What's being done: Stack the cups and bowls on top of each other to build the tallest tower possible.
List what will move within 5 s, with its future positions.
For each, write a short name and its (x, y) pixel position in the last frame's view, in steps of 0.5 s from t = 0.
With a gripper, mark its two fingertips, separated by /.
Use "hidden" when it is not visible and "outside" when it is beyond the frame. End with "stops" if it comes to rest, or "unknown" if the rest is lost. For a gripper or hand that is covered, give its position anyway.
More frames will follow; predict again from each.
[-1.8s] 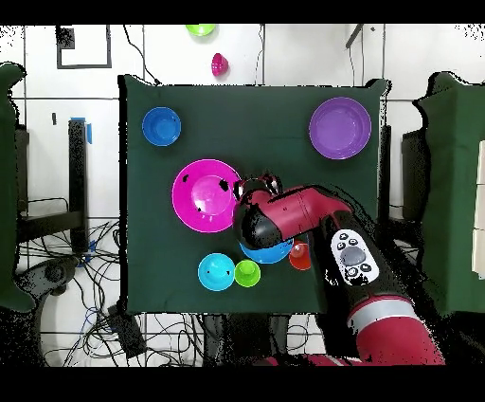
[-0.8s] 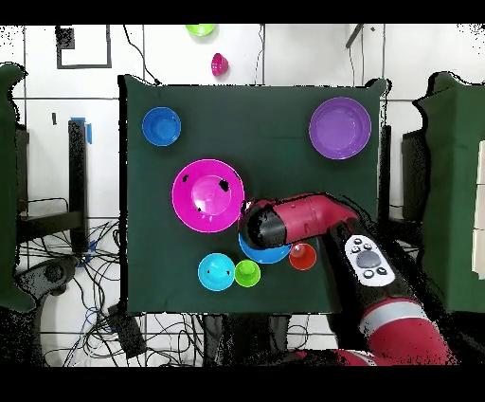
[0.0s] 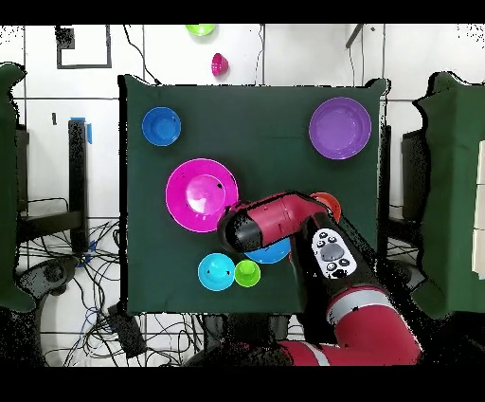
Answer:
large pink bowl: (202, 195) (202, 195) (202, 195) (202, 195) (202, 195) (203, 196) (205, 209) (207, 223) stops
gripper: (242, 207)/(256, 205) (247, 207)/(261, 205) (252, 206)/(267, 205) (239, 207)/(254, 205) (223, 211)/(237, 209) (223, 215)/(237, 213) (225, 221)/(239, 219) (227, 219)/(240, 217) stops

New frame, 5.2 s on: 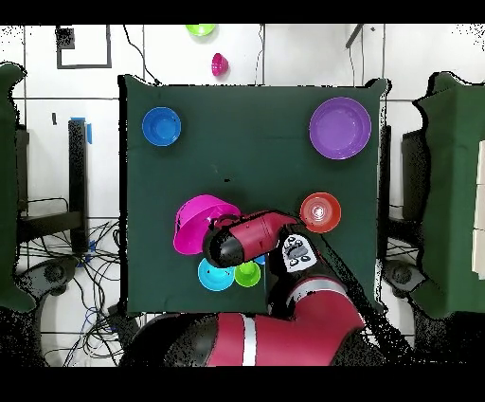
large pink bowl: (208, 225) (200, 213) (210, 203) (218, 205) (222, 204) (233, 197) (237, 194) (236, 192) (237, 192) (240, 193) (244, 198)
red cup: hidden hidden hidden hidden (305, 258) (308, 261) (318, 274) (315, 282) (312, 285) (313, 284) (315, 282)
gripper: (228, 218)/(240, 216) (232, 215)/(238, 215) (240, 210)/(240, 210) (246, 209)/(246, 209) (252, 207)/(252, 207) (267, 200)/(267, 200) (270, 193)/(270, 193) (269, 191)/(269, 191) (270, 190)/(270, 190) (276, 197)/(276, 197) (277, 197)/(277, 197)

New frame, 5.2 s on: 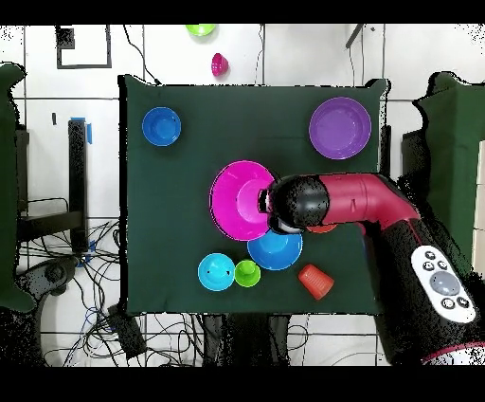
large pink bowl: (246, 200) (250, 198) (246, 198) (246, 197) (247, 194) (247, 192) hidden (274, 195) (289, 197) (302, 202) (311, 206)
gripper: (280, 202)/(280, 202) (282, 210)/(282, 210) (278, 204)/(278, 204) (279, 197)/(279, 197) (284, 192)/(284, 192) (274, 185)/(274, 185) (275, 178)/(275, 178) (290, 184)/(290, 184) (306, 191)/(306, 191) (316, 200)/(316, 200) (325, 205)/(325, 205)

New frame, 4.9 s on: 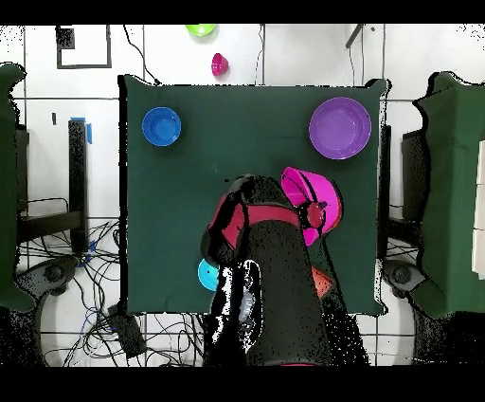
large pink bowl: (310, 206) (314, 208) (316, 209) (314, 208) (315, 206) (318, 203) (313, 205) (312, 202) (319, 197) (307, 191) (305, 180)
gripper: (323, 204)/(323, 204) (327, 207)/(327, 207) (328, 208)/(328, 208) (325, 205)/(325, 205) (328, 203)/(328, 203) (331, 202)/(336, 202) (329, 204)/(343, 202) (331, 202)/(345, 200) (327, 200)/(340, 198) (315, 194)/(326, 192) (318, 199)/(330, 199)

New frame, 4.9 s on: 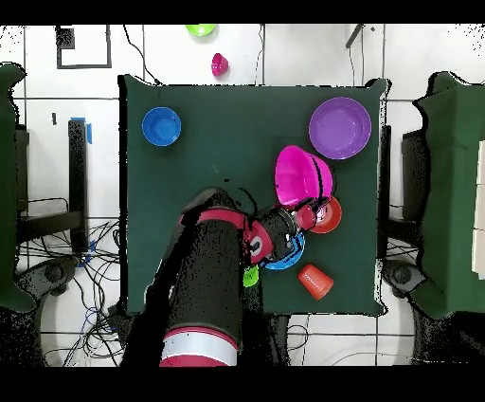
large pink bowl: (304, 181) (311, 170) (312, 168) (313, 169) (313, 169) (313, 169) (312, 168) (310, 164) (308, 160) stops
gripper: (314, 198)/(326, 197) (327, 202)/(339, 202) (333, 203)/(345, 203) (334, 205)/(346, 205) (331, 213)/(345, 218) (328, 219)/(341, 225) (307, 206)/(320, 212) (297, 200)/(310, 206) (294, 197)/(306, 203) (292, 196)/(304, 202) (290, 195)/(303, 201)

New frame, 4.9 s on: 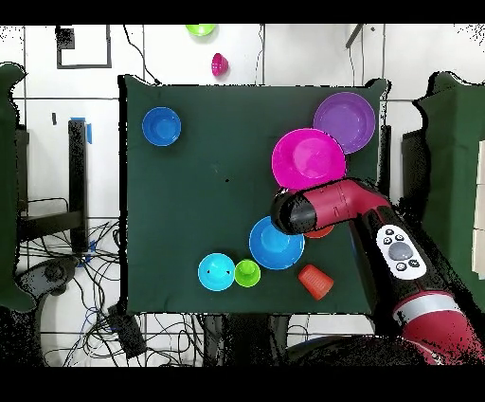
gripper: (290, 195)/(303, 201) (290, 194)/(302, 201) (287, 195)/(300, 201) (274, 202)/(288, 208) (264, 205)/(278, 212) (256, 212)/(269, 219) (253, 215)/(267, 221) (254, 211)/(268, 215) (252, 206)/(266, 208) (251, 205)/(264, 207) (258, 207)/(272, 210)

